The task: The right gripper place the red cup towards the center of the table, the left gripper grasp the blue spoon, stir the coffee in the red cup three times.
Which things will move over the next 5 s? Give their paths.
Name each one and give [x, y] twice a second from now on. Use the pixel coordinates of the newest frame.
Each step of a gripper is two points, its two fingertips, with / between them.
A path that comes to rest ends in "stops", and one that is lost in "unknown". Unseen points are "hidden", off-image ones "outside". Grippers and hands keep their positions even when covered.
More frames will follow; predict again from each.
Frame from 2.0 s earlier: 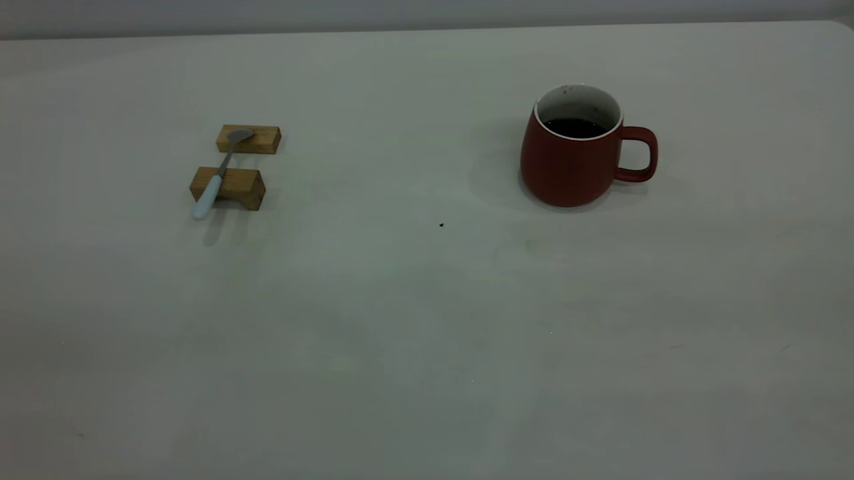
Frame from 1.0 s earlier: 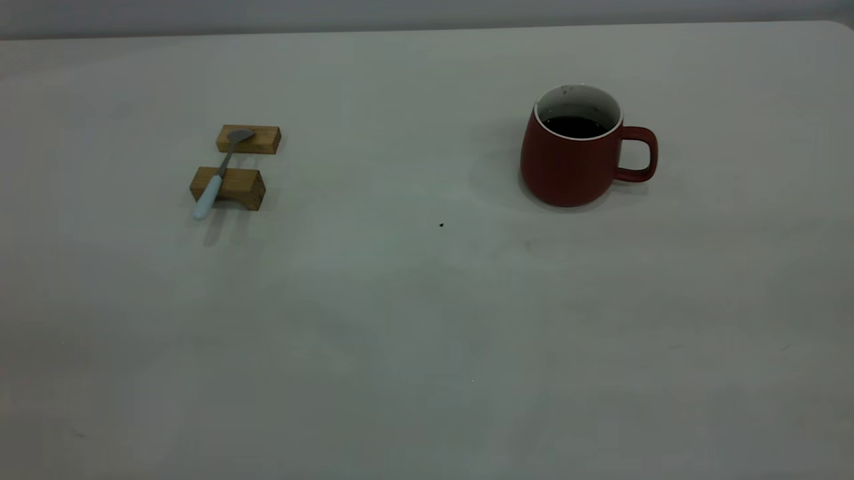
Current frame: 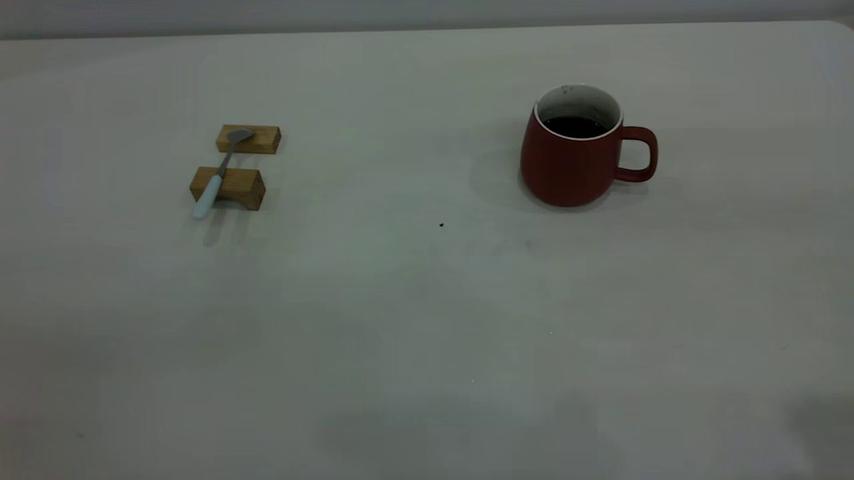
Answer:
red cup: [580, 145] [580, 145] [580, 145] [580, 145] [514, 145] [433, 145] [424, 145] stops
robot's right gripper: outside [826, 53]/outside [698, 124]/[713, 82] [652, 170]/[653, 126] [557, 180]/[555, 136] [467, 162]/[468, 117] [451, 107]/[477, 88] [751, 66]/[827, 46] outside outside outside

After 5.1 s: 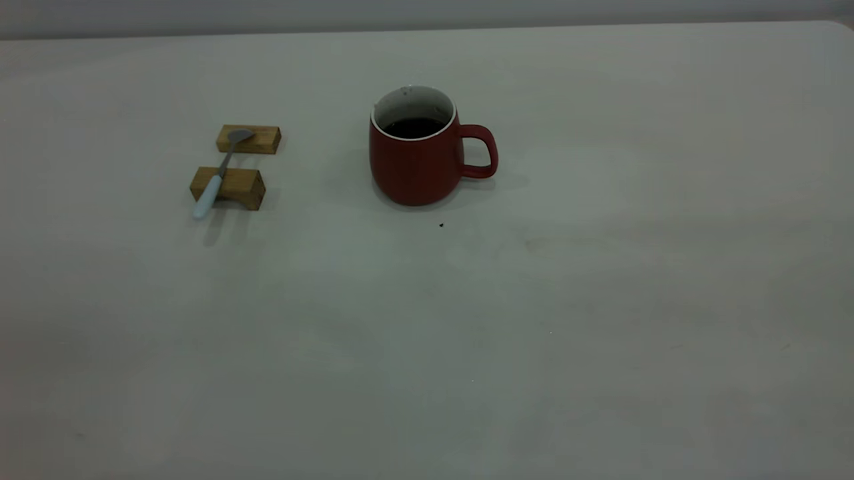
blue-handled spoon: [222, 173] [222, 173] [222, 173] [222, 173] [222, 173] [222, 173] [222, 173] [220, 173] [215, 173] [240, 126] [308, 19]
robot's left gripper: outside outside outside outside outside [70, 167]/[134, 163] [161, 185]/[217, 182] [174, 221]/[228, 218] [186, 230]/[228, 228] [200, 202]/[212, 201] [325, 69]/[335, 57]

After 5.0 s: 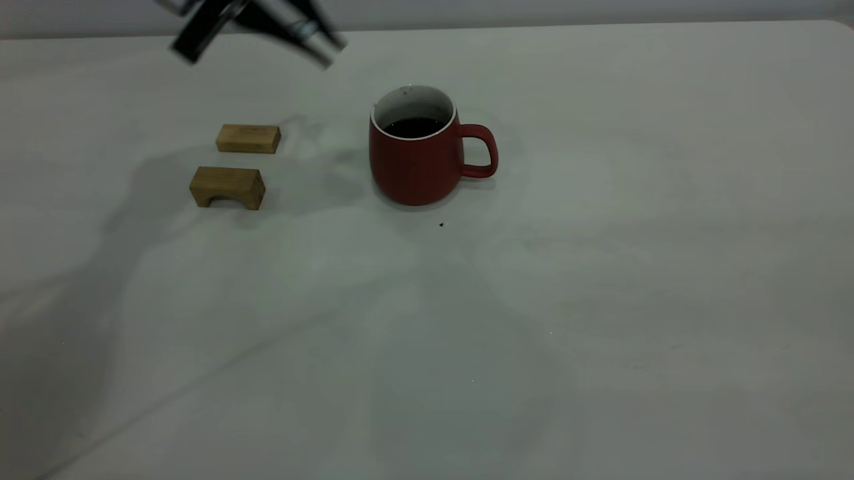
blue-handled spoon: [308, 19] hidden [442, 35] [443, 86] [414, 92] [404, 92] [403, 95] [405, 102] [408, 109] [398, 101] [403, 104]
robot's left gripper: [325, 69]/[335, 57] outside outside [494, 40]/[489, 34] [451, 56]/[447, 50] [498, 45]/[494, 39] [446, 70]/[443, 65] [492, 52]/[489, 45] [455, 77]/[453, 72] [445, 69]/[442, 63] [449, 73]/[447, 65]

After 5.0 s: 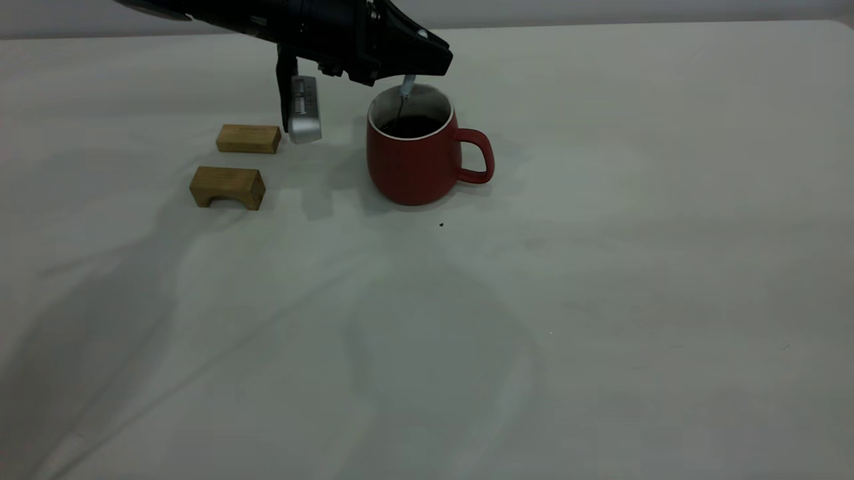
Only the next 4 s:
blue-handled spoon: [403, 104] [436, 117] stops
robot's left gripper: [449, 73]/[447, 65] [437, 88]/[446, 44] outside outside outside outside outside outside outside

